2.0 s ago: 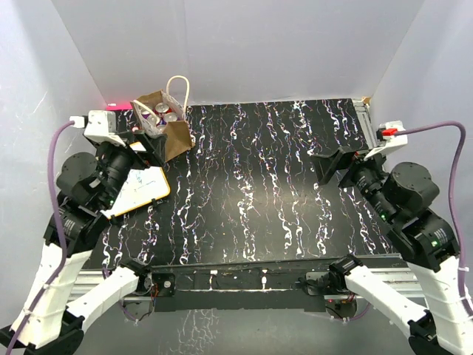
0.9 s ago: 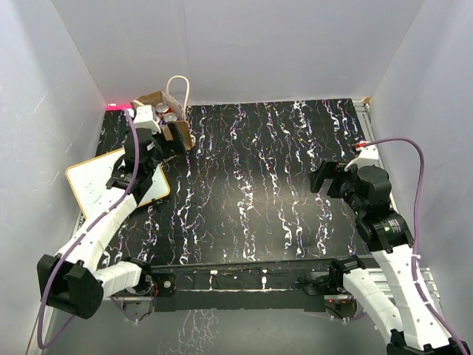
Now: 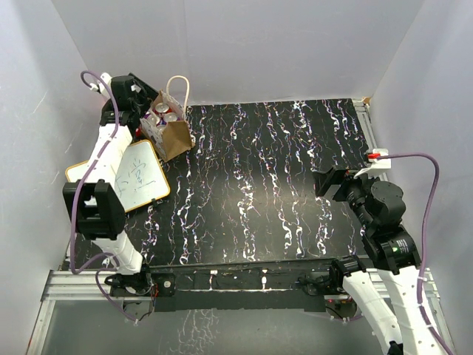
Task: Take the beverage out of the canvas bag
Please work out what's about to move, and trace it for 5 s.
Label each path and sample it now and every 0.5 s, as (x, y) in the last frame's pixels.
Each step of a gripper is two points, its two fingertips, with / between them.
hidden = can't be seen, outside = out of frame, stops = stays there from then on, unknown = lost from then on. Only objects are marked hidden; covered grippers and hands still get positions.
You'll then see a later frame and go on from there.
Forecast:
brown canvas bag: (164, 126) (164, 126) (164, 126) (173, 129) (195, 133) (211, 141) (213, 168) (209, 183) (205, 191) stops
red cola can: (163, 113) (163, 113) (163, 113) hidden hidden (203, 129) (210, 156) (207, 171) (205, 177) stops
purple soda can: (147, 117) (147, 117) hidden hidden hidden hidden (193, 162) (188, 175) (186, 181) stops
purple soda can: (154, 124) (154, 124) (154, 124) hidden hidden (206, 146) (205, 174) (200, 188) (197, 194) stops
purple soda can: (171, 123) (171, 123) (171, 123) (179, 123) (200, 127) (217, 137) (222, 167) (218, 183) (215, 190) stops
purple soda can: (163, 134) (163, 134) (163, 134) hidden hidden (220, 150) (218, 183) (212, 198) (207, 206) stops
robot's left gripper: (137, 112)/(151, 92) (149, 106)/(156, 94) (161, 102)/(163, 99) (180, 104)/(181, 103) (222, 118)/(223, 117) (215, 156)/(216, 156) (195, 192)/(197, 191) (179, 215)/(180, 214) (168, 220)/(170, 220) (167, 213)/(169, 213) (169, 211)/(170, 211)
robot's right gripper: (314, 171)/(343, 171) (315, 171)/(343, 171) (314, 171)/(342, 171) (314, 171)/(342, 171) (314, 171)/(342, 171) (312, 170)/(340, 171) (296, 174)/(321, 169) (265, 180)/(286, 173) (201, 197)/(224, 184) (192, 178)/(217, 170) (198, 176)/(219, 169)

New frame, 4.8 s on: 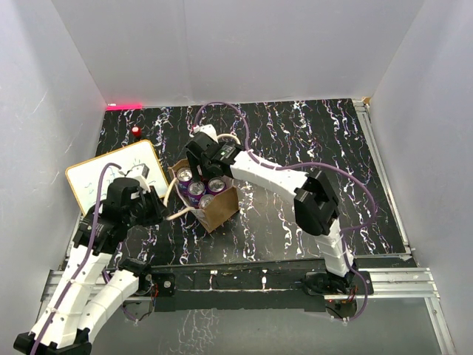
red cola can: (205, 177) (205, 177) (205, 177) (205, 177) (205, 174) (205, 164) (223, 167) (275, 191) (301, 187) (301, 169) (299, 166)
robot's right gripper: (200, 176)/(221, 170) (196, 178)/(217, 171) (196, 179)/(216, 173) (196, 179)/(214, 173) (196, 176)/(213, 169) (194, 158)/(213, 152) (208, 157)/(228, 151) (271, 180)/(292, 177) (297, 185)/(317, 187) (295, 157)/(313, 160) (293, 159)/(311, 162)

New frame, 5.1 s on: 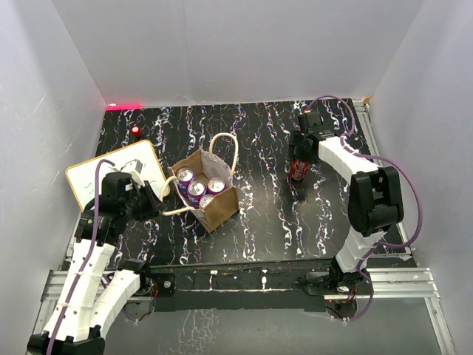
purple soda can: (186, 180) (186, 180) (186, 180) (186, 180) (186, 180) (186, 180) hidden hidden hidden (190, 165) (208, 167)
robot's right gripper: (292, 159)/(310, 162) (290, 159)/(316, 162) (267, 201)/(289, 202) (192, 185)/(214, 174) (184, 185)/(202, 172) (180, 186)/(195, 174) (179, 185)/(196, 172) (178, 182)/(192, 171) (179, 180)/(193, 169) (179, 160)/(196, 150) (196, 158)/(214, 149)

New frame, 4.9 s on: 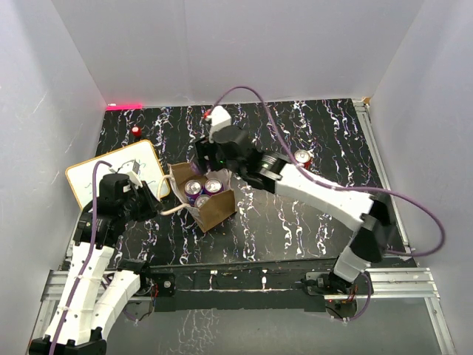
purple soda can: (200, 163) (263, 199) (292, 194) (299, 187) (299, 184) (299, 183) (299, 183) (299, 183) hidden (299, 183) (299, 183)
robot's right gripper: (195, 158)/(214, 149) (261, 195)/(280, 191) (291, 189)/(310, 190) (292, 177)/(311, 177) (295, 175)/(314, 176) (294, 174)/(313, 175) (287, 174)/(313, 176) (286, 177)/(312, 179) (251, 171)/(272, 170) (191, 182)/(214, 171) (185, 184)/(205, 170)

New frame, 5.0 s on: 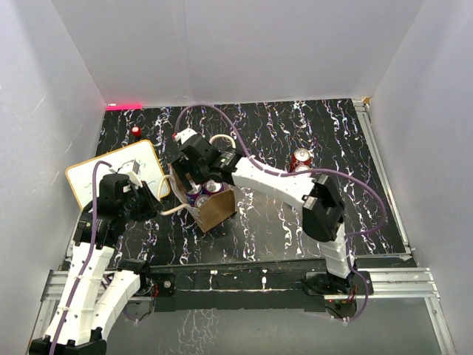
purple soda can: (194, 193) hidden hidden hidden hidden (242, 173) (274, 216) (276, 216) (290, 207) (296, 202) (299, 200)
robot's right gripper: (186, 184)/(205, 171) (185, 198)/(202, 182) (188, 200)/(204, 185) (188, 195)/(201, 183) (195, 171)/(214, 161) (241, 173)/(260, 168) (272, 215)/(291, 213) (275, 213)/(294, 212) (289, 205)/(310, 206) (295, 194)/(315, 197) (295, 193)/(314, 195)

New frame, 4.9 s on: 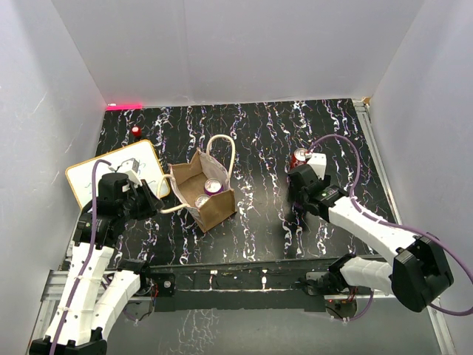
robot's right gripper: (296, 193)/(316, 195) (294, 191)/(313, 193) (289, 187)/(317, 190) (285, 179)/(312, 180) (215, 193)/(234, 182) (183, 186)/(207, 175) (198, 188)/(222, 176) (201, 190)/(225, 179) (203, 189)/(224, 182) (205, 189)/(223, 182) (203, 189)/(220, 182)

